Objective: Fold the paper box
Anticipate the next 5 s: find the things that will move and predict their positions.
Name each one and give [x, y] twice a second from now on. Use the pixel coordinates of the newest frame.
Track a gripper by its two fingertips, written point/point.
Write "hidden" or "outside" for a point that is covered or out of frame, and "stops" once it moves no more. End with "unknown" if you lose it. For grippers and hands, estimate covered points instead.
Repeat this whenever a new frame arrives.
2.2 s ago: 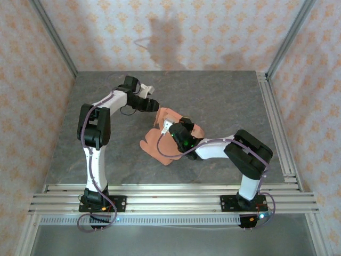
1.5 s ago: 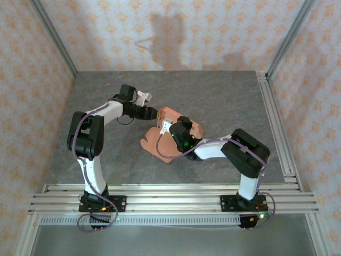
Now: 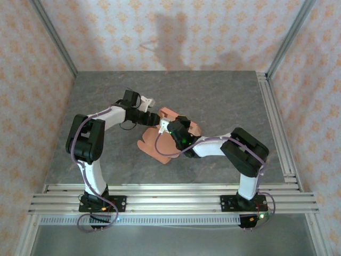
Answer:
salmon-pink paper box: [168, 135] [167, 135] [167, 133] [166, 131] [166, 132] [166, 133] [166, 132] [166, 133] [166, 132] [169, 128] [169, 127]
robot's left gripper: [154, 121]/[160, 122] [156, 121]/[161, 122] [157, 120]/[161, 121] [153, 119]/[159, 119] [151, 119]/[159, 120] [146, 116]/[154, 116] [144, 112]/[151, 112] [148, 113]/[154, 113] [150, 117]/[156, 117] [151, 115]/[156, 115] [151, 115]/[157, 115]
robot's right gripper: [181, 117]/[181, 117] [180, 118]/[180, 117] [180, 117]/[180, 117] [179, 116]/[179, 116] [179, 116]/[179, 116] [182, 116]/[182, 115] [181, 114]/[181, 114] [182, 115]/[182, 115] [182, 114]/[182, 114] [180, 109]/[180, 109] [179, 109]/[179, 109]

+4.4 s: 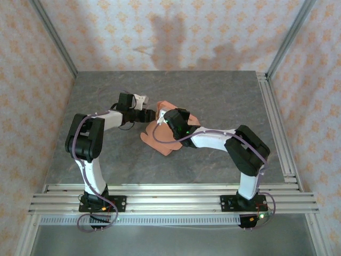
robot's left gripper: [150, 115]/[156, 116] [151, 114]/[156, 115] [156, 115]/[161, 115] [158, 114]/[164, 115] [160, 114]/[164, 114] [159, 111]/[164, 112] [161, 111]/[162, 112] [161, 112]/[162, 112] [160, 111]/[161, 112] [163, 115]/[164, 115] [162, 117]/[163, 117]
robot's right gripper: [181, 110]/[181, 110] [179, 109]/[179, 109] [179, 109]/[179, 109] [178, 110]/[178, 110] [178, 110]/[178, 109] [177, 111]/[177, 110] [177, 110]/[177, 109] [168, 116]/[177, 104] [180, 100]/[194, 97] [181, 104]/[192, 104] [173, 112]/[183, 112]

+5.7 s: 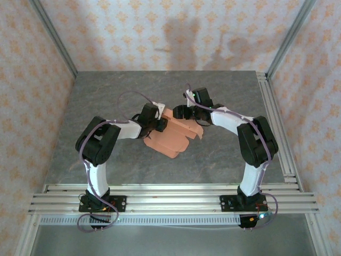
salmon-pink paper box: [173, 132] [173, 132] [173, 132] [172, 132] [171, 133] [170, 133] [167, 136] [165, 140] stops
robot's left gripper: [161, 120]/[166, 121] [161, 121]/[164, 121] [161, 120]/[164, 120] [161, 119]/[164, 120] [160, 119]/[163, 120] [163, 118]/[164, 118] [160, 120]/[160, 120] [152, 128]/[152, 128] [150, 127]/[152, 128] [150, 127]/[152, 127] [153, 125]/[153, 126]
robot's right gripper: [174, 114]/[182, 113] [174, 113]/[182, 113] [173, 113]/[182, 113] [173, 114]/[181, 114] [170, 116]/[177, 117] [169, 117]/[176, 118] [168, 115]/[175, 117] [160, 120]/[167, 122] stops

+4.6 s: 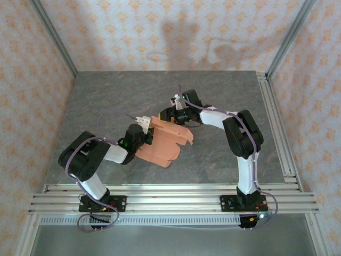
salmon-pink paper box: [164, 141] [165, 140] [169, 138] [173, 137] [169, 135] [167, 133] [170, 121] [171, 111] [171, 109] [171, 110] [166, 111]
robot's left gripper: [151, 126]/[152, 127] [153, 125]/[154, 125] [157, 126]/[157, 126] [166, 120]/[166, 120] [164, 117]/[164, 118] [163, 116]/[163, 116] [159, 113]/[159, 113] [158, 107]/[158, 107] [158, 105]/[158, 105] [157, 105]/[158, 105] [152, 107]/[152, 107]
robot's right gripper: [158, 119]/[165, 122] [159, 119]/[165, 122] [173, 109]/[182, 113] [178, 114]/[183, 117] [171, 115]/[175, 118] [169, 114]/[173, 117] [193, 107]/[200, 112] [195, 104]/[200, 109] [186, 99]/[188, 103] [182, 104]/[183, 104] [184, 103]/[190, 108]

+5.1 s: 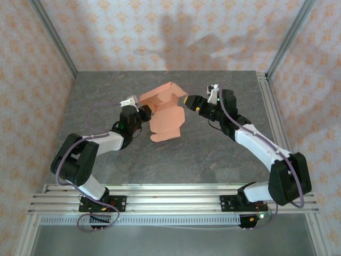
salmon-pink paper box: [165, 110] [161, 112] [160, 113] [160, 113] [161, 114] [161, 116] [161, 119] [162, 120] [163, 119] [164, 116] [165, 116]
robot's left gripper: [149, 107]/[149, 107] [142, 106]/[142, 106] [141, 106]/[141, 106] [141, 106]/[141, 106] [141, 108]/[141, 108] [142, 109]/[142, 109] [147, 110]/[147, 110] stops
robot's right gripper: [185, 100]/[193, 105] [161, 87]/[175, 87] [155, 88]/[166, 89] [158, 90]/[162, 91] [153, 91]/[165, 92] [189, 84]/[199, 84] [182, 103]/[187, 102] [170, 107]/[172, 106] [168, 104]/[171, 102] [169, 98]/[172, 96] [171, 97]/[174, 95]

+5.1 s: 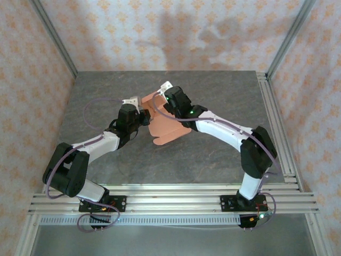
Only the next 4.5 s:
salmon-pink paper box: [166, 116] [165, 118] [166, 117] [167, 115] [167, 113] [167, 113] [166, 114] [162, 116] [154, 125] [149, 131]
robot's left gripper: [148, 111]/[149, 111] [150, 112]/[150, 112] [149, 112]/[150, 112] [149, 112]/[149, 112] [149, 111]/[149, 111] [149, 109]/[149, 109] [149, 109]/[149, 109] [148, 109]/[149, 109] [139, 118]/[139, 118] [136, 125]/[136, 125]
robot's right gripper: [172, 96]/[174, 95] [170, 95]/[175, 92] [173, 92]/[174, 91] [171, 91]/[172, 90] [169, 88]/[170, 87] [167, 99]/[176, 91] [178, 102]/[191, 93] [179, 98]/[190, 94] [182, 102]/[195, 99] [179, 105]/[190, 103]

